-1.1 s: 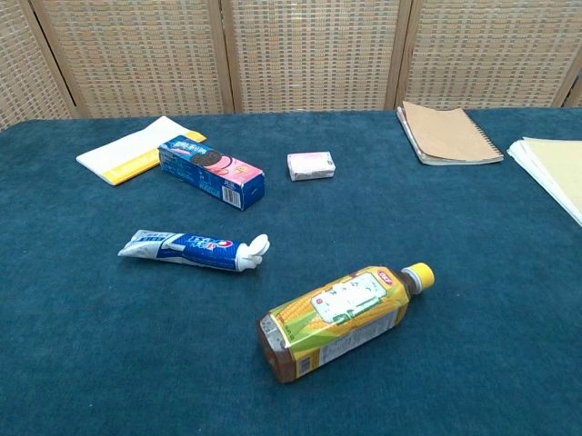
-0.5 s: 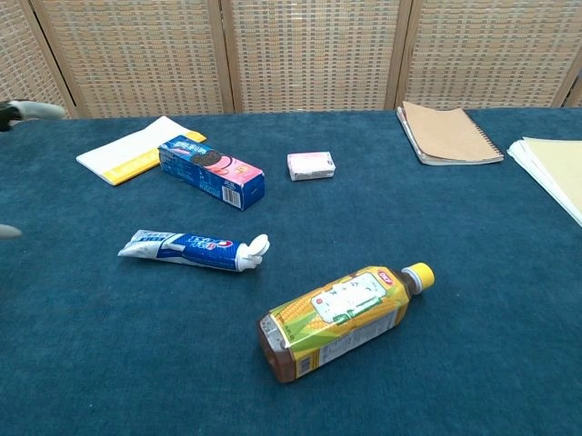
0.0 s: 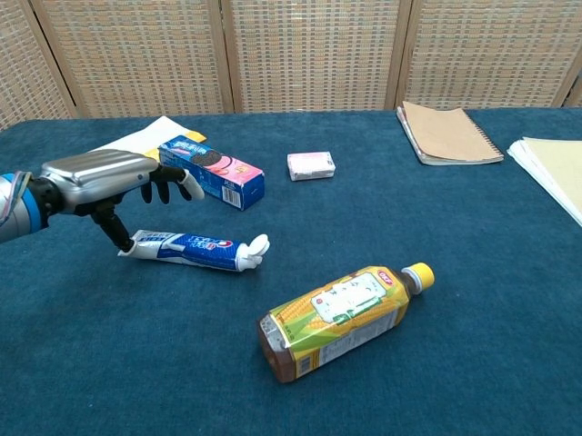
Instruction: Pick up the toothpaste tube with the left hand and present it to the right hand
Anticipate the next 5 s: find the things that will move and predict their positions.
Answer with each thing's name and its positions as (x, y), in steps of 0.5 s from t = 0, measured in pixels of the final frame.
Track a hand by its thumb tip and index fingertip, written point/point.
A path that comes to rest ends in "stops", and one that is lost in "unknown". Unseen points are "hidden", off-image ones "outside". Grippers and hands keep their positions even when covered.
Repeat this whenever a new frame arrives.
blue and white toothpaste tube: (195, 251) (195, 251) (194, 251) (193, 250) (198, 223) (234, 164) (300, 129) (342, 127) (360, 125) (371, 121) (374, 117)
left robot hand: (145, 253)/(200, 197) (172, 263)/(208, 223) (187, 266)/(214, 236) (192, 263)/(205, 239) (200, 237)/(208, 210) (238, 180)/(237, 149) (303, 146)/(297, 114) (346, 142)/(337, 112) (366, 139)/(355, 109) (378, 135)/(365, 106) (379, 131)/(365, 102)
right robot hand: outside outside outside outside outside outside outside outside (361, 0)/(324, 0) (365, 0)/(327, 0) (387, 0)/(344, 2)

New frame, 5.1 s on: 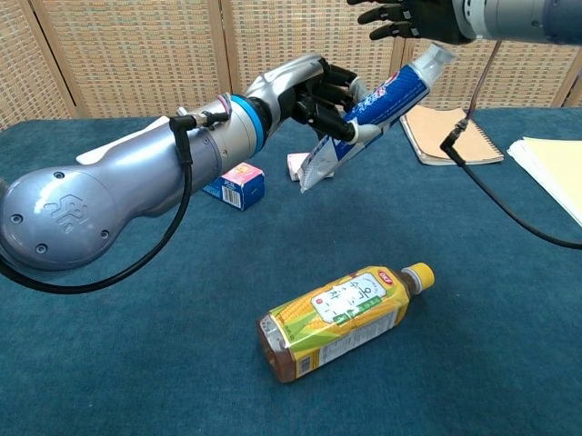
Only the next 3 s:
blue and white toothpaste tube: (375, 116) (376, 104) (379, 104) (378, 104) (378, 104) (328, 126) (258, 161)
left robot hand: (379, 130)/(366, 101) (381, 118)/(366, 89) (385, 114)/(370, 86) (387, 112)/(372, 85) (388, 112)/(370, 85) (337, 136)/(327, 107) (265, 170)/(267, 139)
right robot hand: (391, 0)/(347, 2) (396, 0)/(353, 2) (400, 0)/(358, 0) (405, 0)/(361, 0) (406, 0)/(363, 0) (409, 0)/(366, 0) outside

